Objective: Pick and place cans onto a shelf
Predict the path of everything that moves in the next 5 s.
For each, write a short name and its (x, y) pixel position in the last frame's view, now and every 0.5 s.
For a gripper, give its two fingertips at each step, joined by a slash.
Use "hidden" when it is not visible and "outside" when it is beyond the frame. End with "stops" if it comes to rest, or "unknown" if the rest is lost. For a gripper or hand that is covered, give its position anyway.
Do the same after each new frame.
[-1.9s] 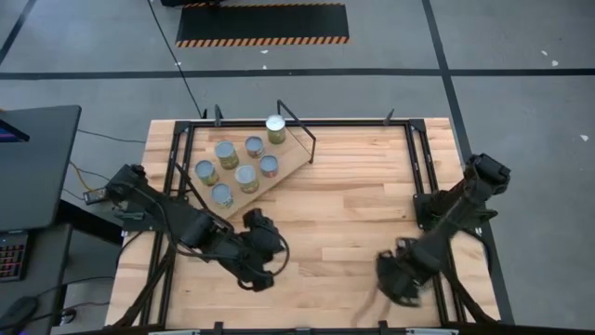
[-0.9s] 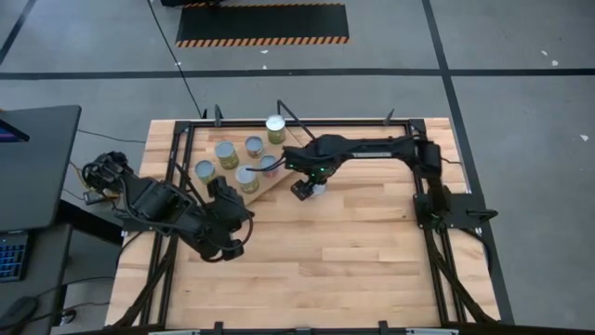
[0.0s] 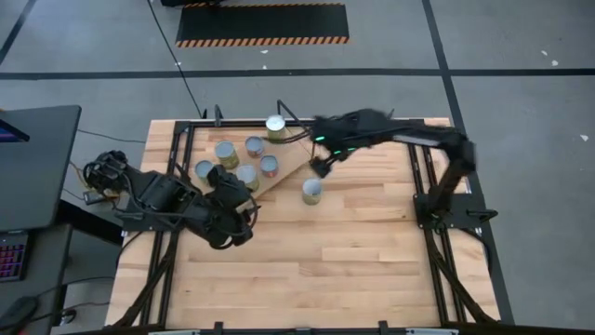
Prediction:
green-labelled can with silver lid: (312, 192) (312, 192) (312, 192) hidden (312, 192) (312, 192) (312, 192) (312, 192) hidden hidden (297, 177)
robot's left gripper: (254, 191)/(261, 206) (277, 162)/(293, 179) (304, 172)/(319, 187) (304, 167)/(321, 180) (311, 168)/(329, 182) (318, 174)/(331, 183) (316, 175)/(333, 187) (306, 175)/(325, 187) (305, 176)/(324, 188) (305, 181)/(323, 194) (303, 176)/(318, 187)
robot's right gripper: (315, 169)/(330, 155) (370, 132)/(387, 118) (376, 126)/(393, 109) (374, 136)/(390, 119) (367, 134)/(383, 119) (365, 136)/(381, 120) (363, 144)/(376, 127) stops

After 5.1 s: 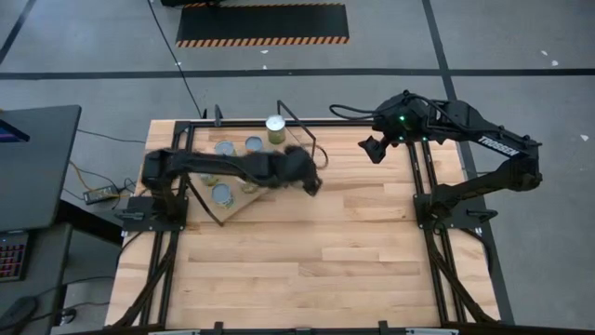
green-labelled can with silver lid: (297, 177) (294, 168) (291, 160) (289, 152) stops
robot's left gripper: (299, 166)/(314, 176) (281, 134)/(298, 141) (280, 135)/(297, 142) (282, 140)/(300, 146) (283, 139)/(301, 146) (284, 128)/(303, 138) (290, 123)/(298, 131) (275, 118)/(275, 118) (258, 122)/(258, 122) (254, 125)/(254, 126) (277, 105)/(278, 105)
robot's right gripper: (358, 144)/(372, 129) (352, 140)/(366, 125) (345, 140)/(359, 127) (343, 141)/(357, 127) (343, 141)/(357, 128) (343, 142)/(356, 128) (330, 144)/(337, 122) (357, 117)/(361, 94) (359, 110)/(360, 90) (391, 118)/(391, 117) (391, 132)/(391, 128)

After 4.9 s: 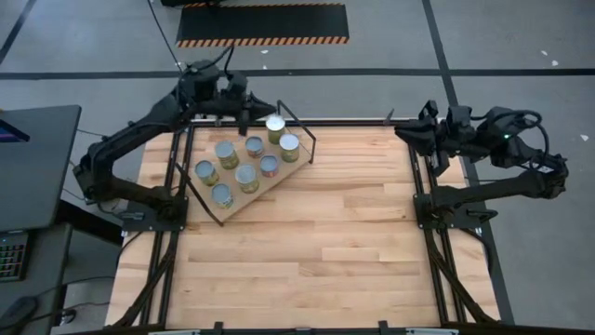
robot's left gripper: (276, 111)/(276, 111) (271, 94)/(271, 95) (269, 104)/(269, 105) (259, 118)/(260, 119) (228, 137)/(228, 138) (228, 138)/(228, 139) (233, 152)/(233, 153) (235, 174)/(234, 175) (236, 166)/(236, 167) (235, 165)/(235, 166) (226, 162)/(226, 163)
robot's right gripper: (394, 131)/(394, 127) (385, 132)/(385, 129) (411, 144)/(411, 141) (408, 156)/(408, 152) (377, 174)/(377, 172) (370, 182)/(370, 180) stops

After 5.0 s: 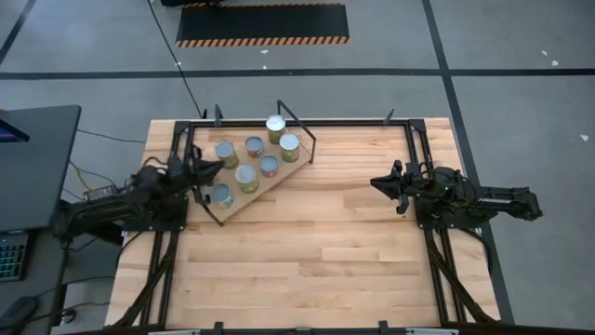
robot's left gripper: (226, 162)/(226, 163) (227, 185)/(227, 186) stops

